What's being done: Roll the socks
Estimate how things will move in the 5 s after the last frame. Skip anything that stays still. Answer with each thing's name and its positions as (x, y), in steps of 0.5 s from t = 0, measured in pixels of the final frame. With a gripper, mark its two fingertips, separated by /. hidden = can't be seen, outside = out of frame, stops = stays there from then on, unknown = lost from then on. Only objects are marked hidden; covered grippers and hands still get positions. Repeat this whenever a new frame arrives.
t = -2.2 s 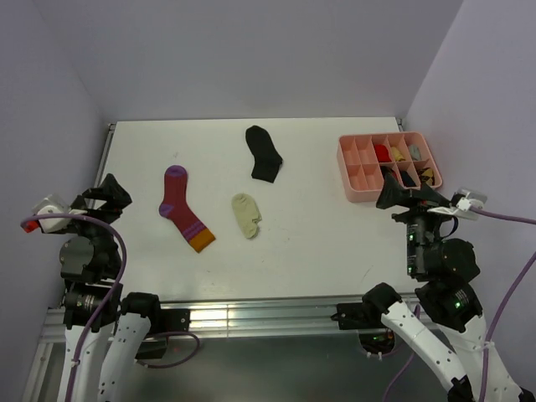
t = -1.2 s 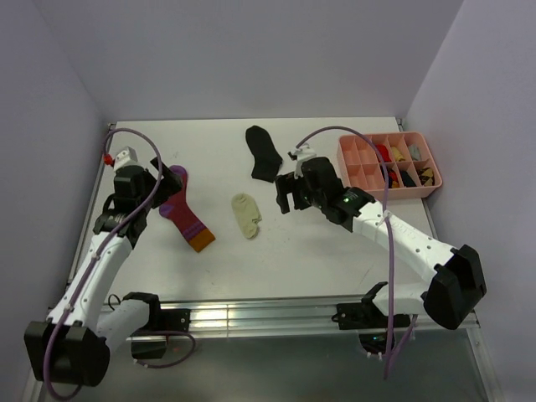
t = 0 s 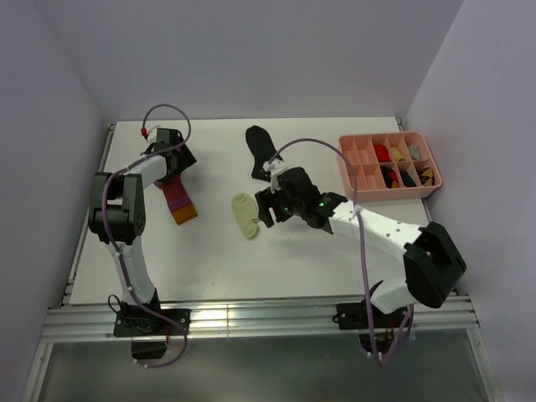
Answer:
pale yellow ankle sock: (246, 215) (246, 215) (239, 229) (239, 229) (239, 229) (244, 224) (255, 218) (265, 218) hidden (265, 218) (265, 217)
robot's left gripper: (168, 177)/(189, 163) (150, 153)/(175, 137) (137, 177)/(163, 162) (143, 182)/(169, 168) (146, 183)/(173, 171) (147, 184)/(174, 171) (148, 184)/(175, 172) (149, 186)/(176, 173) (150, 188)/(177, 175) (150, 188)/(177, 175) (156, 188)/(181, 177)
robot's right gripper: (260, 216)/(277, 205) (248, 221)/(255, 216) (236, 241)/(245, 235) (232, 220)/(241, 209) (235, 223)/(241, 212) (241, 216)/(249, 207) (262, 212)/(275, 209) (246, 210)/(255, 204) (245, 232)/(252, 225) (245, 235)/(252, 228) (248, 232)/(248, 232)

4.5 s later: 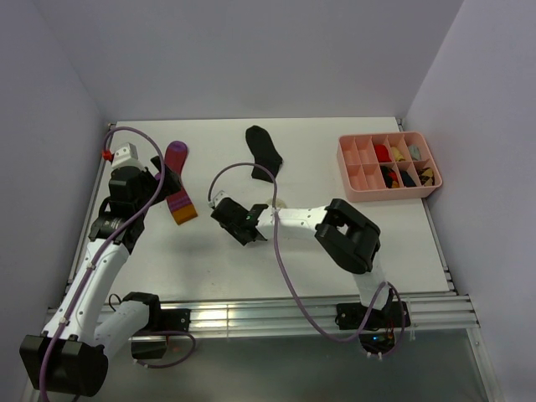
robot's left gripper: (150, 188)/(177, 175) (157, 188)/(183, 177) (196, 211)/(219, 201) (216, 220)/(234, 208) (228, 228)/(242, 217) (238, 229)/(249, 221) (247, 225)/(247, 225) stops
robot's right gripper: (245, 235)/(252, 228) (248, 232)/(248, 232) (247, 231)/(247, 231) (248, 227)/(248, 227) (251, 232)/(251, 232) (252, 230)/(252, 230) (252, 230)/(252, 230) (255, 225)/(261, 225) (254, 232)/(260, 229) (250, 228)/(256, 223) (246, 233)/(252, 228)

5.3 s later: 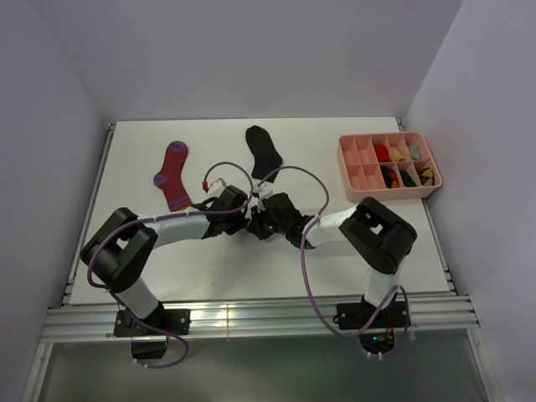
robot's left gripper: (245, 224)/(245, 224) (237, 223)/(249, 214) (244, 226)/(253, 219) (252, 227)/(256, 224) (254, 224)/(254, 224) (249, 223)/(249, 223) (246, 224)/(246, 224) (245, 226)/(245, 226) (245, 226)/(245, 226) (245, 226)/(245, 226) (233, 230)/(245, 222)
robot's right gripper: (250, 228)/(250, 228) (255, 228)/(255, 228) (260, 228)/(260, 228) (261, 229)/(261, 229) (260, 225)/(267, 226) (269, 212)/(276, 212) (266, 210)/(274, 209) (257, 237)/(265, 231) (249, 233)/(257, 226) (250, 230)/(250, 230) (259, 225)/(259, 225)

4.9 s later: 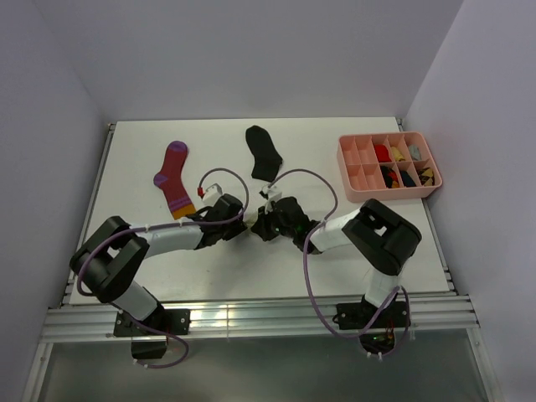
pale yellow ankle sock: (265, 220) (271, 218) (273, 218) (273, 218) (272, 219) (271, 219) hidden (265, 219) (270, 217) (275, 215) (276, 215)
robot's left gripper: (238, 229)/(245, 225) (237, 225)/(249, 216) (248, 222)/(257, 215) (257, 219)/(257, 219) (252, 222)/(252, 222) (248, 224)/(248, 224) (245, 223)/(245, 223) (241, 224)/(243, 223) (240, 220)/(250, 213) (245, 224)/(254, 218) (255, 222)/(259, 219)
robot's right gripper: (253, 228)/(253, 228) (263, 223)/(263, 223) (265, 224)/(265, 224) (266, 224)/(266, 224) (260, 225)/(268, 223) (253, 233)/(261, 226) (249, 231)/(256, 225) (252, 227)/(252, 227) (261, 222)/(261, 222) (265, 224)/(265, 224) (266, 224)/(266, 224)

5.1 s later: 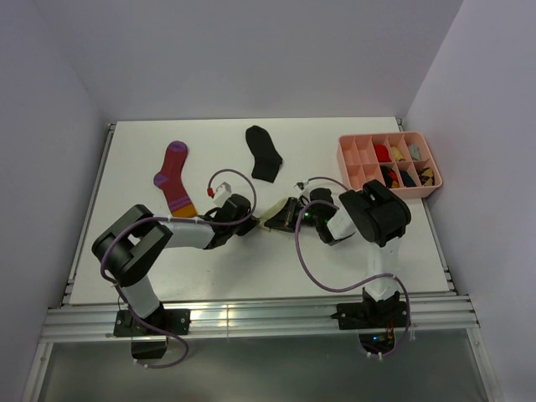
robot's left gripper: (257, 220)/(257, 220) (256, 221)/(256, 221) (251, 224)/(251, 224) (251, 224)/(251, 224) (248, 223)/(248, 223) (240, 226)/(251, 219) (243, 222)/(254, 214) (251, 226)/(258, 220) (258, 224)/(258, 224) stops
robot's right gripper: (266, 224)/(266, 224) (266, 222)/(273, 222) (256, 232)/(264, 227) (255, 230)/(262, 224) (254, 229)/(256, 227) (257, 225)/(257, 225) (265, 226)/(265, 226) (267, 226)/(267, 226) (267, 227)/(267, 227) (270, 218)/(276, 218) (276, 209)/(283, 210)

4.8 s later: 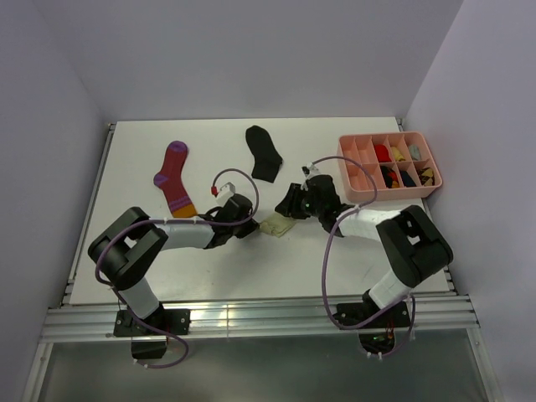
robot's right gripper: (276, 208)/(283, 209) (273, 205)/(280, 205) (273, 207)/(280, 206) (263, 224)/(266, 223) (268, 223)/(268, 223) (270, 219)/(270, 219) (270, 219)/(270, 219) (270, 219)/(273, 220) (261, 229)/(266, 226) (258, 230)/(264, 226) (254, 227)/(260, 223)

